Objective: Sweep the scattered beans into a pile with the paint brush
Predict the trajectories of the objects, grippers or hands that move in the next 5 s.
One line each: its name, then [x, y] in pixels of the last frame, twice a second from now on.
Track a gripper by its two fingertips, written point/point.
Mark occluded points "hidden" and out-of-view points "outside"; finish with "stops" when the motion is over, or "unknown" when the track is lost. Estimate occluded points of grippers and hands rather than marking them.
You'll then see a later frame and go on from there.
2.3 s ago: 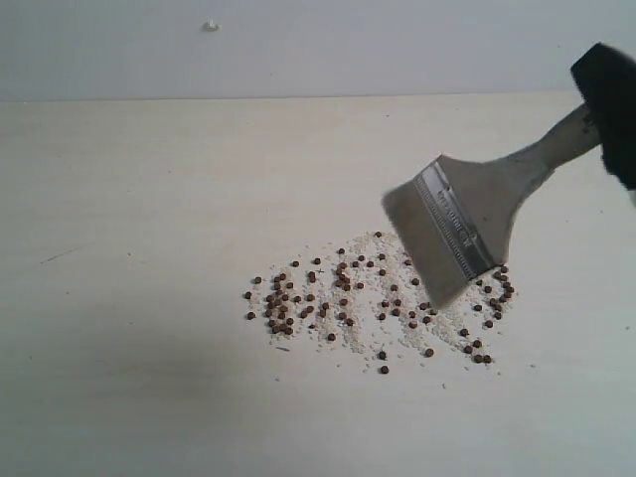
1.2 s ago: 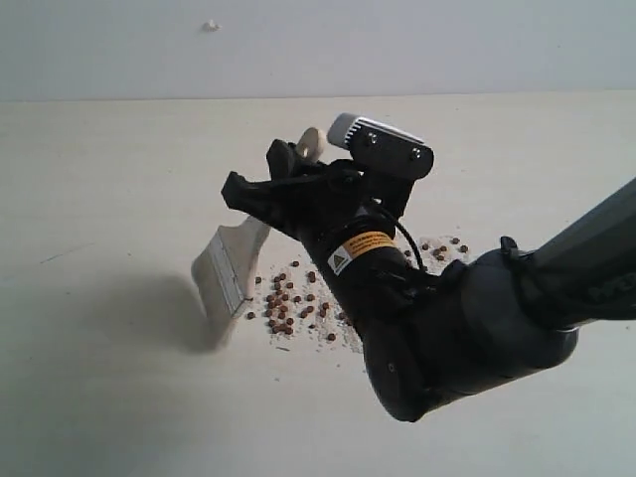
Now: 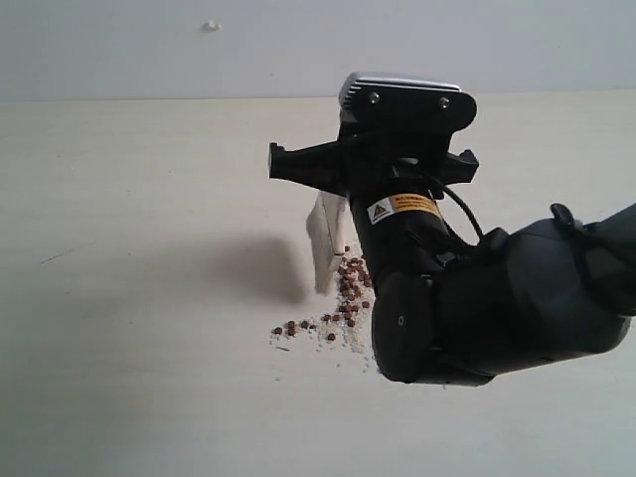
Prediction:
wide wooden paint brush: [336, 207] [304, 234] [318, 267] [365, 266] [392, 253] [378, 234] [345, 195] [395, 194] [399, 167] [471, 180] [550, 197]
brown beans and white grains: [401, 300] [401, 300] [409, 299] [423, 298] [432, 297] stops
robot's right gripper: [344, 106]/[355, 107] [312, 117]/[322, 120] [337, 182]/[347, 184] [393, 167]/[404, 166] [395, 162]/[407, 162] [397, 126]/[409, 127] [367, 103]/[376, 106] [417, 105]/[428, 106] [417, 82]/[428, 84] [498, 62]/[511, 62] [544, 89]/[559, 85]

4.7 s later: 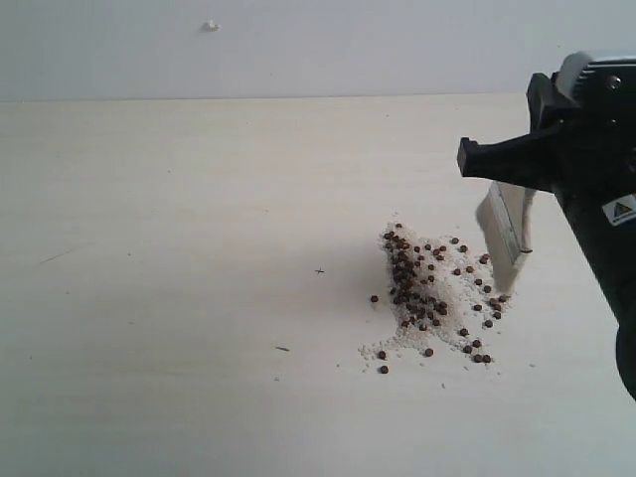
wide wooden paint brush: [519, 195] [571, 199] [558, 224] [520, 234] [482, 234] [505, 197] [581, 238] [565, 263] [535, 275] [513, 258] [503, 245]
brown beans and white grains: [437, 296] [437, 296] [437, 296] [433, 296] [424, 296] [424, 296] [424, 296] [424, 296] [422, 296] stops
robot's right gripper: [533, 83]/[547, 82] [550, 96]/[564, 92] [562, 115]/[575, 113] [507, 141]/[518, 140] [495, 140]/[504, 142] [524, 95]/[535, 96] [608, 127]/[621, 128] [601, 161]/[613, 162] [568, 178]/[578, 181] [539, 168]/[548, 171] [566, 119]/[576, 122]

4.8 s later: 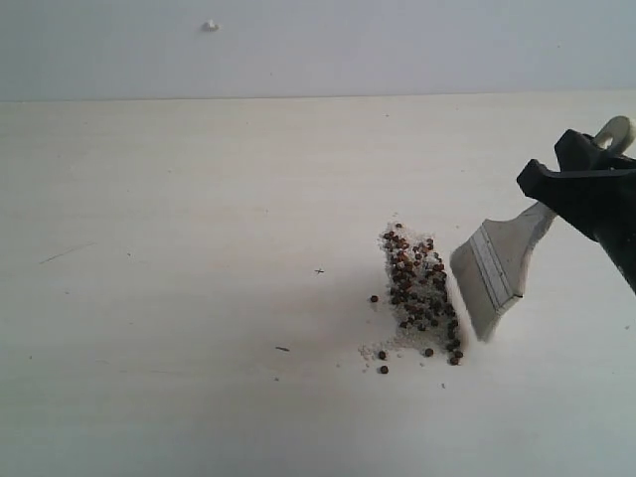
wide wooden paint brush: [523, 238] [474, 254] [425, 270] [380, 283] [399, 277] [409, 268] [432, 196] [460, 107] [446, 128] [431, 149] [421, 169]
robot's right gripper: [559, 137]/[569, 140] [508, 132]/[516, 135] [453, 157]/[461, 159] [387, 178]/[394, 178] [409, 174]/[417, 174] [421, 165]/[430, 165] [472, 72]/[483, 68] outside [393, 40]/[396, 36] [389, 74]/[391, 72] [385, 94]/[386, 93]

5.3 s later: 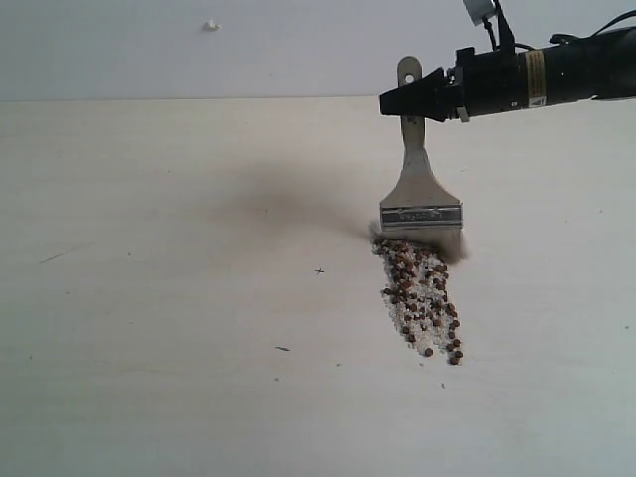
wide wooden paint brush: [419, 181] [423, 181] [419, 152] [415, 137] [406, 172] [395, 193] [418, 203] [441, 213] [452, 257] [446, 274] [430, 247]
robot's right gripper: [377, 106]/[379, 105] [378, 104]/[380, 104] [380, 80]/[382, 78] [376, 73]/[378, 70] [370, 103]/[371, 102] [341, 123]/[343, 121] [390, 53]/[392, 50] [396, 108]/[398, 104] [385, 186]/[386, 180] [379, 216]/[381, 210] [372, 167]/[374, 161]

